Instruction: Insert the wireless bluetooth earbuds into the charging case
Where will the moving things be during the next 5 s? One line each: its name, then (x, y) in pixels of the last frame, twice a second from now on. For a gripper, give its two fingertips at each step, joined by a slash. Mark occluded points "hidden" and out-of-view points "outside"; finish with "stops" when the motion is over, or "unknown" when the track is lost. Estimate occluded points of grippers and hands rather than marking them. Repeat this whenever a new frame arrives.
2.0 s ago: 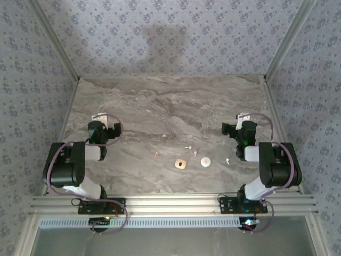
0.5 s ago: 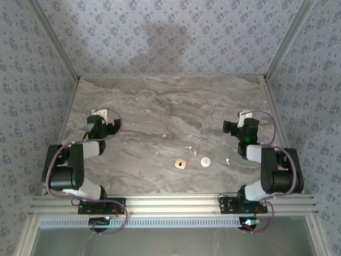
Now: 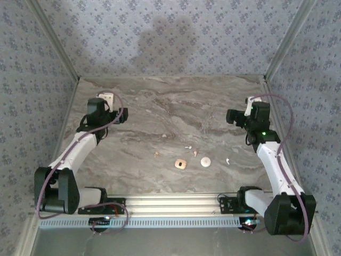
round white charging case: (206, 162) (206, 162) (206, 162) (206, 162) (206, 162) (206, 162) (206, 161) (202, 151) (187, 129) (175, 123) (166, 126)
robot's left gripper: (108, 109)/(124, 110) (124, 125)/(139, 125) (129, 133)/(143, 131) (129, 134)/(143, 132) (129, 135)/(143, 133) (129, 136)/(143, 134) (129, 137)/(143, 135) (139, 130)/(150, 131) (155, 128)/(161, 137) (161, 127)/(166, 137) (161, 124)/(167, 133)
robot's right gripper: (231, 112)/(251, 115) (214, 131)/(234, 133) (207, 142)/(222, 143) (204, 152)/(218, 152) (201, 162)/(215, 159) (200, 163)/(212, 161) (202, 163)/(211, 161) (197, 148)/(205, 147) (184, 121)/(190, 122) (174, 120)/(179, 120) (165, 123)/(170, 124)

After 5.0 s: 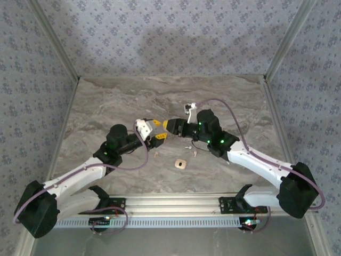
round white charging case: (166, 126) (162, 127) (163, 126) (166, 129) (172, 132) (175, 134) (177, 136) (176, 138) (173, 140) stops
robot's left gripper: (161, 124)/(167, 133) (161, 123)/(166, 131) (163, 126)/(165, 129) (166, 128)/(167, 131) (169, 132)/(170, 136) (169, 133)/(170, 137) (167, 129)/(169, 141) (170, 136)/(171, 147) (171, 138)/(171, 146) (172, 138)/(172, 144) (172, 139)/(172, 143)
robot's right gripper: (165, 123)/(170, 124) (162, 126)/(167, 126) (163, 126)/(171, 126) (185, 127)/(191, 119) (179, 138)/(179, 127) (174, 138)/(174, 133) (179, 135)/(179, 134) (180, 139)/(180, 138) (178, 141)/(178, 140) stops

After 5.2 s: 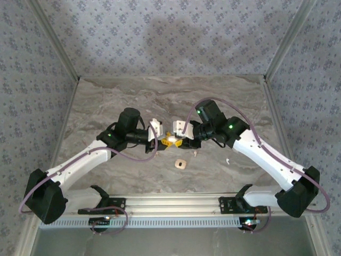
robot's right gripper: (176, 144)/(176, 136) (177, 141)/(178, 131) (182, 131)/(185, 121) (185, 131)/(188, 121) (180, 136)/(182, 126) (183, 130)/(188, 123) (174, 139)/(177, 131) (171, 137)/(172, 131) (173, 141)/(174, 132) (174, 142)/(174, 137) (174, 141)/(174, 138)

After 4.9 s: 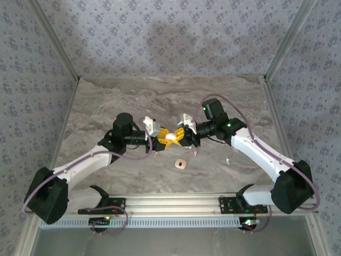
robot's right gripper: (174, 141)/(174, 138) (177, 140)/(177, 137) (177, 140)/(177, 137) (176, 140)/(176, 137) (175, 140)/(175, 137) (174, 138)/(175, 130) (176, 134)/(177, 126) (177, 128)/(178, 120) (178, 127)/(179, 120) (183, 126)/(187, 120) (214, 143)/(222, 144)

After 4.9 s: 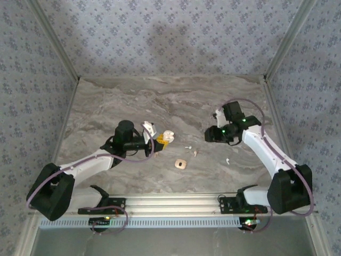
round white charging case: (168, 137) (168, 137) (168, 137) (168, 137) (168, 137) (168, 137) (171, 138) (174, 137) (178, 135) (181, 133) (182, 132)
white earbud: (228, 161) (228, 161) (227, 161) (223, 160) (223, 160) (223, 160) (222, 157) (213, 148) (202, 139) (191, 130) (188, 128)
robot's left gripper: (167, 140)/(168, 142) (167, 140)/(168, 142) (167, 140)/(168, 143) (167, 140)/(168, 143) (167, 140)/(168, 143) (167, 141)/(168, 143) (168, 141)/(169, 144) (174, 138)/(176, 141) (180, 137)/(181, 140) (181, 135)/(182, 138) (181, 134)/(182, 137)
robot's right gripper: (206, 138)/(214, 139) (226, 156)/(235, 159) (225, 158)/(232, 161) (221, 158)/(227, 161) (223, 157)/(228, 159) (221, 158)/(226, 159) (222, 157)/(226, 158) (215, 142)/(218, 143) (199, 128)/(202, 128) (191, 124)/(194, 124) (188, 127)/(190, 126)

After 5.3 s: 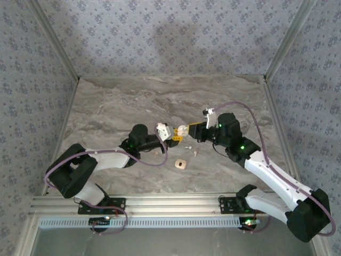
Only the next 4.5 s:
white earbud: (187, 128) (187, 131) (188, 133) stops
robot's right gripper: (187, 127)/(190, 126) (187, 129)/(190, 128) (188, 133)/(191, 132) (187, 132)/(190, 131) (190, 132)/(193, 131) (189, 133)/(191, 132) (188, 134)/(190, 133) (187, 134)/(189, 134) (186, 133)/(192, 131) (191, 132)/(195, 131)

